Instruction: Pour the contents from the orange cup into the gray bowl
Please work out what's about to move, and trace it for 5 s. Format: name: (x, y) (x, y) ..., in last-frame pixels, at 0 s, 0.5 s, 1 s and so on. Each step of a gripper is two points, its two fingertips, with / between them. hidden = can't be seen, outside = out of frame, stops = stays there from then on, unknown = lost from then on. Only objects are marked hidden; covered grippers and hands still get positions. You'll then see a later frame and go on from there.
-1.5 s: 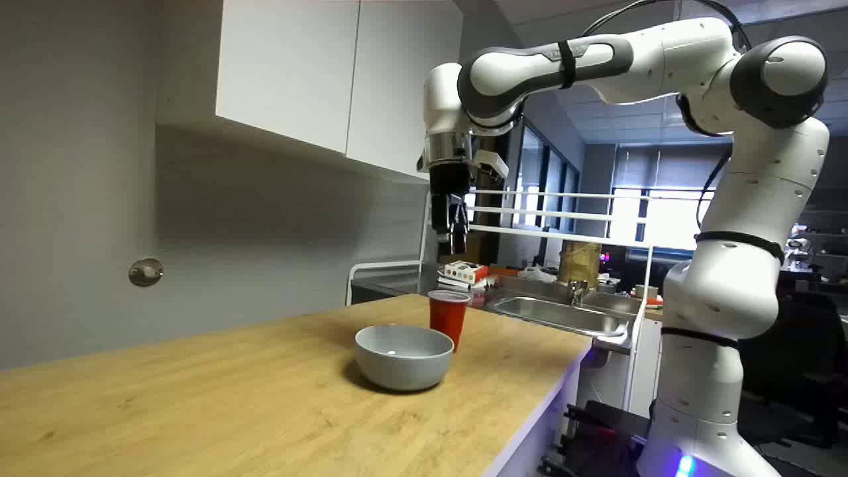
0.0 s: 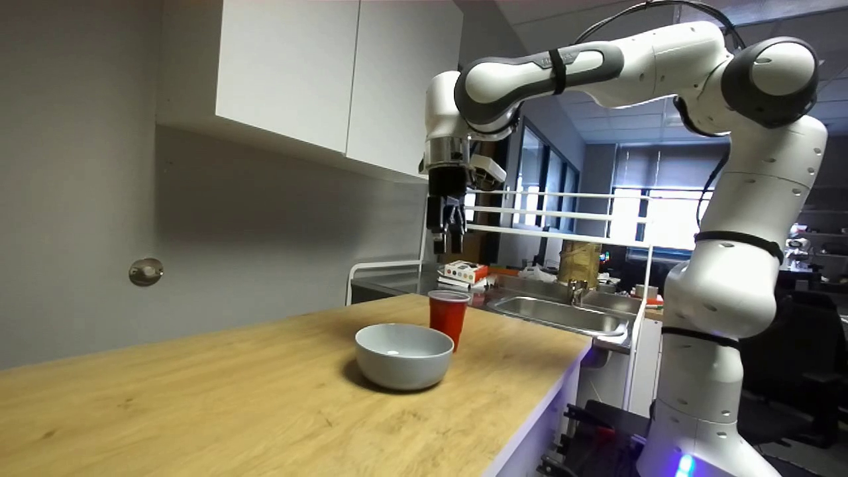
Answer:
orange plastic cup: (448, 319) (448, 319) (448, 319) (448, 319) (448, 319) (441, 316) (429, 308) (422, 291) (427, 274) (429, 262) (429, 253)
gripper: (455, 253)/(440, 254) (461, 259)/(441, 259) (471, 279)/(449, 279) (473, 295)/(448, 295) (464, 306)/(451, 305) (455, 303)/(453, 302) (444, 293)/(442, 293) (436, 273)/(434, 274) (445, 255)/(443, 256) (451, 245)/(448, 246) (455, 240)/(453, 242)

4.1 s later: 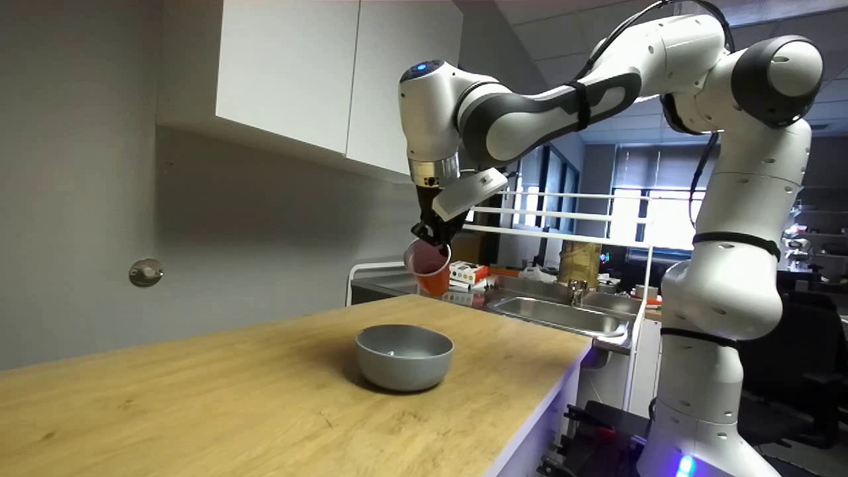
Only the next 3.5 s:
orange plastic cup: (429, 269) (429, 260) (429, 251) (429, 241) (425, 230) hidden hidden (443, 221)
small brown food piece: hidden hidden hidden hidden hidden (401, 310) (266, 352) (127, 385)
gripper: (445, 250)/(443, 252) (453, 244)/(451, 246) (453, 236)/(451, 238) (445, 217)/(442, 219) (439, 198)/(437, 200) (440, 194)/(438, 196) (443, 199)/(441, 201) (443, 209)/(441, 210)

